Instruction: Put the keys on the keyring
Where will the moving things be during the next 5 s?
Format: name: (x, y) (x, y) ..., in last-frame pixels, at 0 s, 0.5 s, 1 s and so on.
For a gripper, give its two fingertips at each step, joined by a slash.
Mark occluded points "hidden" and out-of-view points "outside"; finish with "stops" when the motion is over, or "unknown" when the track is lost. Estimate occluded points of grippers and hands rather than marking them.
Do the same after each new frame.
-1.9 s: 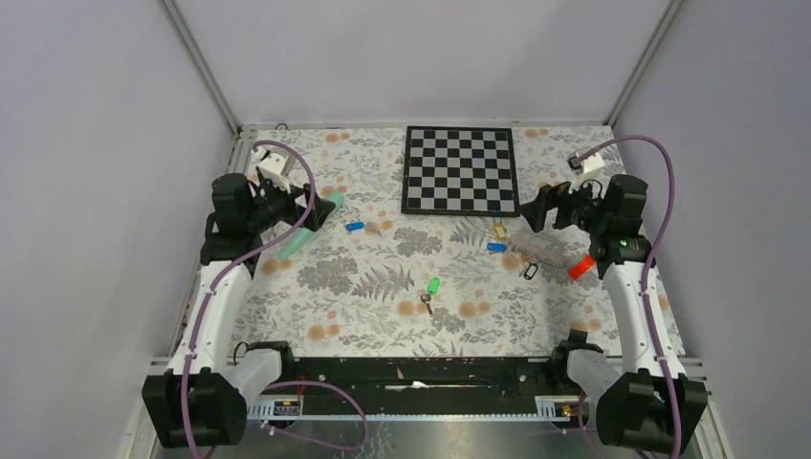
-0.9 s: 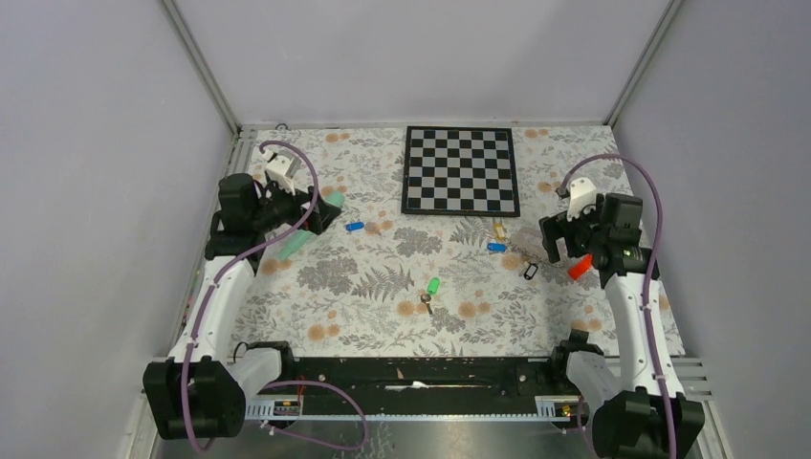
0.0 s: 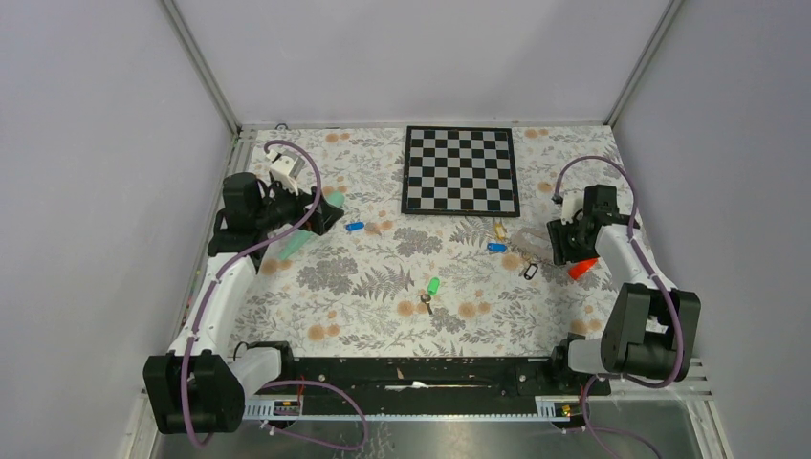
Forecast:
metal keyring with tagged keys: (527, 250) (527, 250) (527, 250) (527, 250) (525, 249) (525, 249) (524, 248) (514, 245) (503, 256) stops
robot's right gripper: (556, 262)/(574, 258) (560, 265)/(572, 265) (541, 246)/(553, 245) (518, 247)/(526, 246) (520, 251)/(526, 249) (523, 253)/(527, 252) (528, 251)/(528, 251) (521, 244)/(521, 244) (510, 265)/(511, 264) stops

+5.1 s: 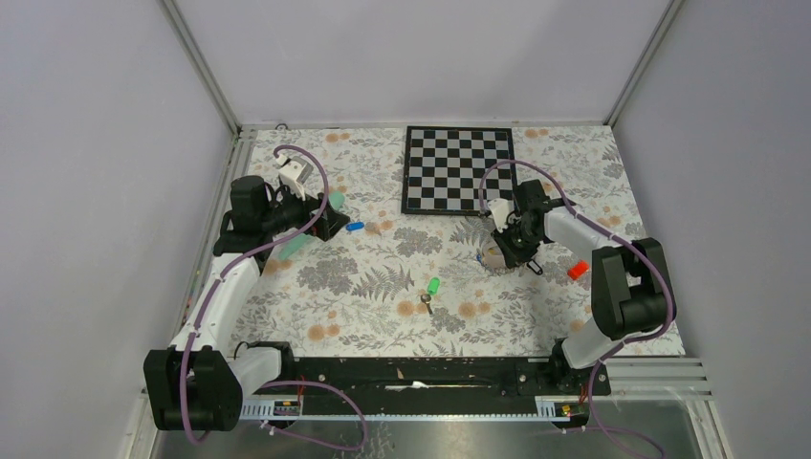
metal keyring with tagged keys: (502, 257) (493, 259) (496, 249) (480, 239) (466, 229) (460, 238) (459, 241) (459, 237) (462, 248) stops
robot's left gripper: (323, 203)/(349, 217) (323, 203)/(349, 218) (324, 204)/(349, 218) (366, 195)/(382, 215) (440, 198)/(445, 215) (462, 219)/(463, 222) (467, 240)/(466, 251) (446, 218)/(445, 248) (447, 203)/(449, 220) (463, 231)/(463, 240) (465, 231)/(465, 238)
robot's right gripper: (508, 266)/(511, 265) (509, 268)/(509, 268) (510, 244)/(510, 244) (491, 220)/(491, 220) (468, 208)/(468, 208) (464, 216)/(464, 216) (464, 218)/(464, 218) (466, 224)/(466, 224) stops

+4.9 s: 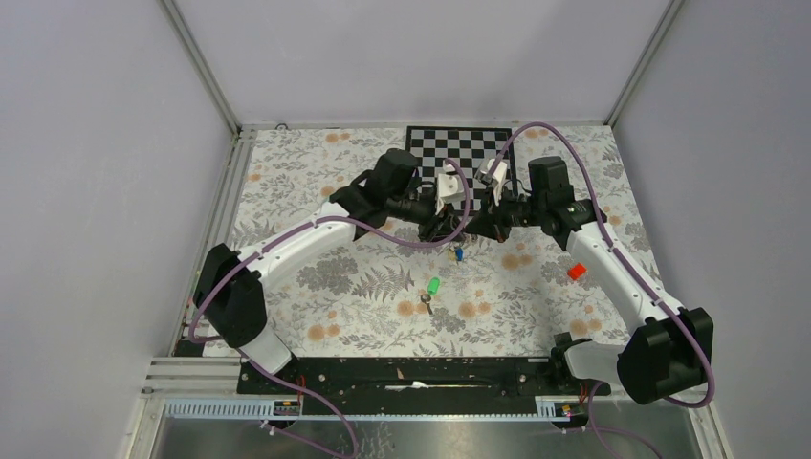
metal keyring with tagged keys: (459, 243) (458, 242) (458, 246) (459, 260) (459, 257) (460, 260) (456, 259) (451, 254) (446, 250) (452, 259) (450, 264)
robot's left gripper: (465, 231)/(465, 238) (464, 239)/(464, 239) (448, 258)/(447, 258) (440, 229)/(440, 238) (460, 236)/(460, 243) (462, 244)/(461, 251) (462, 247)/(462, 251) (462, 250)/(462, 250) (453, 245)/(453, 246) stops
robot's right gripper: (465, 229)/(465, 229) (466, 230)/(466, 230) (467, 230)/(467, 230) (468, 243)/(468, 243) (464, 247)/(464, 247) (464, 247)/(464, 247) (464, 247)/(464, 247) (463, 247)/(464, 247) (464, 248)/(466, 238) (461, 241)/(462, 238) (459, 248)/(459, 247)

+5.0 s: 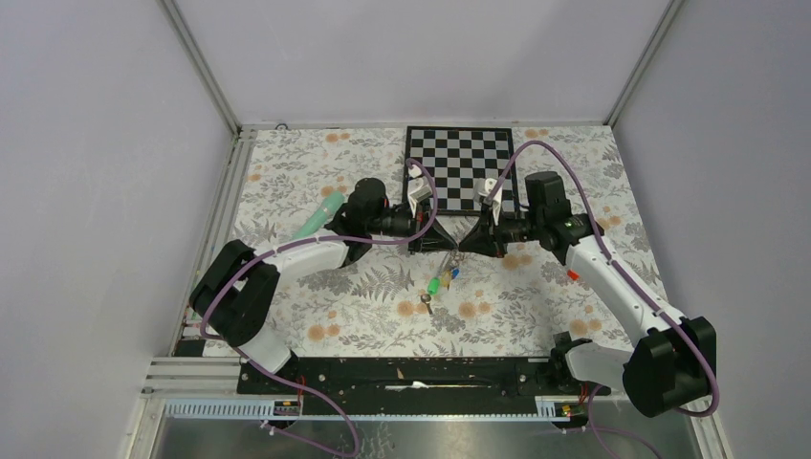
metal keyring with tagged keys: (450, 264) (451, 254) (442, 252) (443, 262) (444, 262) (434, 259) (431, 257) (432, 251) (430, 250) (435, 234) (439, 239)
robot's left gripper: (457, 244)/(457, 244) (452, 234)/(452, 235) (445, 241)/(445, 241) (444, 245)/(444, 245) (444, 244)/(444, 244) (444, 241)/(444, 241) (444, 241)/(444, 241) (445, 234)/(445, 235) (446, 231)/(446, 231) (436, 220)/(436, 220) (436, 223)/(436, 223)
robot's right gripper: (459, 248)/(459, 247) (463, 260)/(463, 258) (464, 249)/(465, 246) (454, 244)/(454, 241) (451, 249)/(451, 246) (447, 250)/(447, 247) (442, 250)/(443, 248) (443, 244)/(444, 242) (443, 242)/(445, 239) (445, 255)/(446, 247) (450, 250)/(452, 236)

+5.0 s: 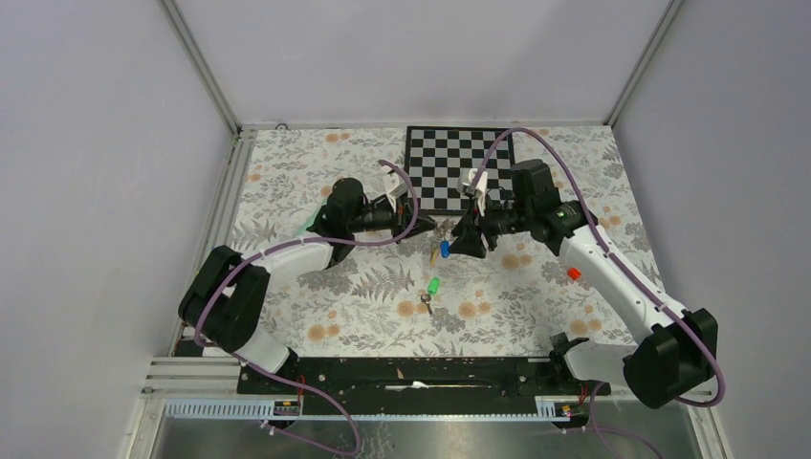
metal keyring with tagged keys: (440, 240) (434, 250) (431, 257) (429, 259) (430, 258) (436, 256) (440, 260) (441, 265) (441, 265) (437, 264) (437, 257)
robot's left gripper: (436, 224)/(436, 224) (437, 237)/(437, 238) (437, 242)/(437, 242) (437, 241)/(437, 242) (437, 241)/(437, 241) (440, 238)/(440, 240) (443, 242)/(442, 247) (444, 250)/(444, 251) (444, 250)/(444, 250) (439, 247)/(439, 247) (439, 237)/(439, 237)
robot's right gripper: (448, 249)/(452, 234) (443, 231)/(445, 222) (441, 242)/(441, 237) (439, 245)/(439, 240) (438, 245)/(438, 245) (444, 243)/(444, 243) (446, 251)/(446, 251) (446, 255)/(446, 255) (446, 254)/(447, 253) (450, 246)/(451, 241) (444, 242)/(444, 239)

